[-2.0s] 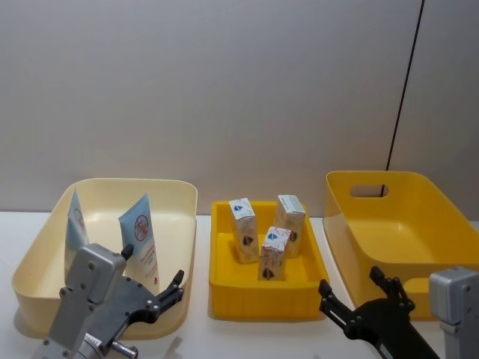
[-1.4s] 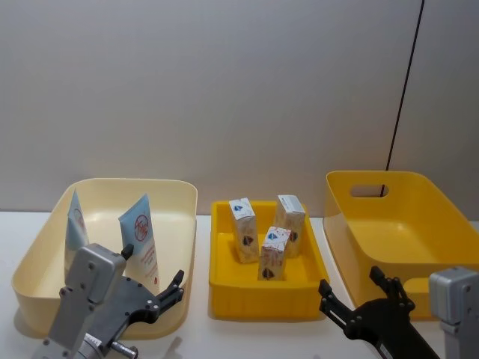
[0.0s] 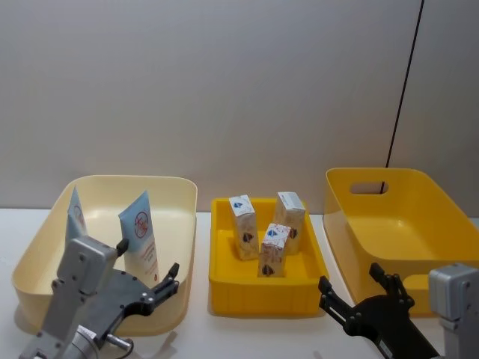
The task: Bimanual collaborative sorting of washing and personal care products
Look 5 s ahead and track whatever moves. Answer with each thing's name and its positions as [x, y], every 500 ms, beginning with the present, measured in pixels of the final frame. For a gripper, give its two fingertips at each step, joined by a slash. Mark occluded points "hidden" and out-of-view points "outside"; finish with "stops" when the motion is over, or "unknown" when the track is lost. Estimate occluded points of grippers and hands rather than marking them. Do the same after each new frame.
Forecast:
blue and white cleanser tube: [141, 246] [141, 246] [141, 246] [141, 246] [146, 247] [149, 237] [150, 219] [164, 202] [197, 200] [218, 206] [233, 219]
left gripper: [125, 241]/[177, 265] [100, 233]/[150, 251] [103, 231]/[150, 246] [121, 233]/[164, 248] [132, 242]/[161, 247] [136, 233]/[160, 234] [135, 214]/[158, 215] [147, 196]/[172, 199] [179, 193]/[205, 198] [201, 198]/[226, 205] [216, 209]/[241, 216]
right gripper: [323, 279]/[374, 266] [323, 279]/[374, 266] [323, 279]/[374, 266] [323, 280]/[374, 266] [323, 282]/[375, 268] [323, 283]/[375, 269] [323, 283]/[375, 269] [323, 283]/[375, 269] [323, 283]/[375, 269] [320, 284]/[370, 269] [315, 287]/[363, 269]

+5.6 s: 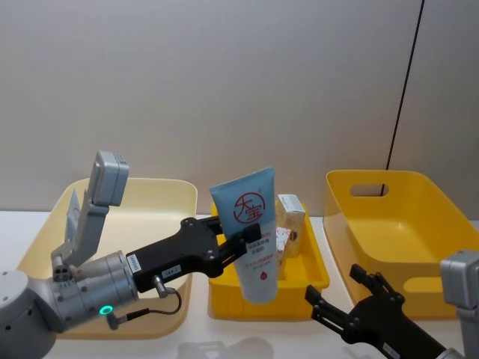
blue and white cleanser tube: [250, 233] [251, 234] [251, 234] [251, 232] [251, 229] [254, 229] [285, 223] [338, 203] [400, 177] [445, 164] [451, 177]
left gripper: [235, 221]/[258, 230] [236, 221]/[259, 231] [236, 221]/[260, 231] [236, 219]/[260, 229] [237, 217]/[260, 228] [237, 211]/[266, 234] [240, 210]/[270, 241] stops
right gripper: [309, 289]/[354, 268] [289, 293]/[327, 264] [265, 285]/[303, 252] [239, 278]/[281, 250] [229, 274]/[265, 252] [234, 271]/[267, 251] [263, 259]/[298, 245] [314, 234]/[355, 227] [373, 205]/[419, 205] [417, 191]/[464, 195] [425, 197]/[469, 199]

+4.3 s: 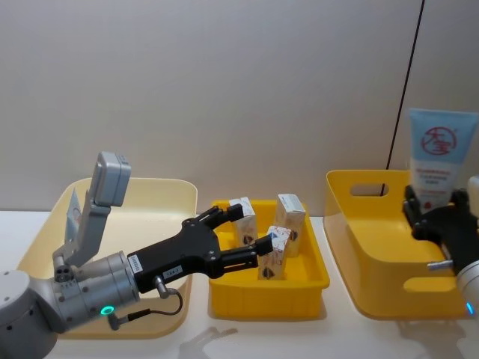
blue and white cleanser tube: [439, 162] [454, 166] [445, 194] [436, 221] [409, 245] [403, 248] stops
left gripper: [241, 211]/[270, 244] [242, 211]/[272, 244] [242, 211]/[272, 244] [242, 211]/[272, 244] [242, 211]/[272, 244] [242, 211]/[272, 244] [235, 217]/[266, 250] [212, 227]/[249, 259] [186, 236]/[228, 265] [156, 241]/[202, 268] [130, 243]/[180, 269]
right gripper: [409, 190]/[457, 194] [430, 192]/[473, 196] [416, 203]/[463, 203] [402, 215]/[453, 210] [397, 218]/[450, 212] [397, 204]/[451, 199] [401, 174]/[455, 169] [400, 162]/[456, 157] [373, 202]/[427, 195] [343, 249]/[394, 238] [322, 279]/[373, 266]

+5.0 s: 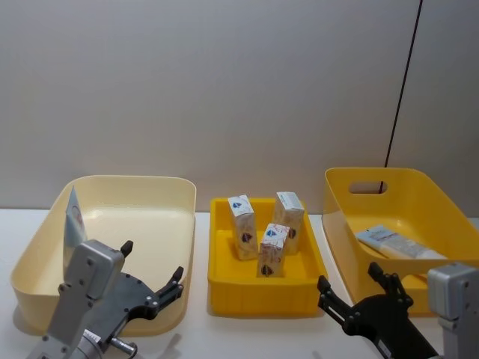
pink patterned soap box: [274, 255] [274, 255] [274, 255] [274, 255] [274, 255] [274, 255] [270, 253] [269, 247] [281, 215] [340, 183] [399, 174]
right gripper: [322, 279]/[373, 266] [320, 282]/[372, 268] [305, 267]/[356, 254] [280, 253]/[328, 240] [260, 249]/[307, 238] [250, 251]/[295, 243] [250, 250]/[286, 245] [257, 244]/[286, 243] [271, 213]/[300, 215] [330, 179]/[362, 184] [389, 168]/[422, 176]

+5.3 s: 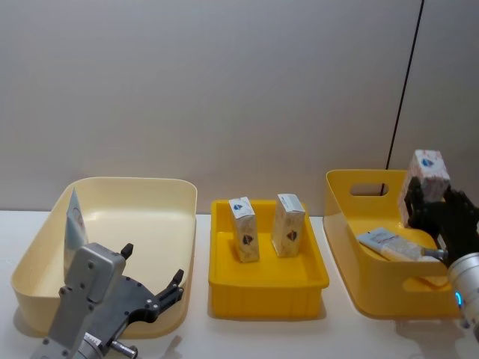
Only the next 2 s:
pink patterned soap box: [423, 188] [415, 218] [396, 238] [383, 250] [381, 250]
right gripper: [415, 180]/[448, 189] [406, 208]/[438, 215] [389, 219]/[434, 223] [381, 220]/[433, 221] [387, 198]/[440, 199]

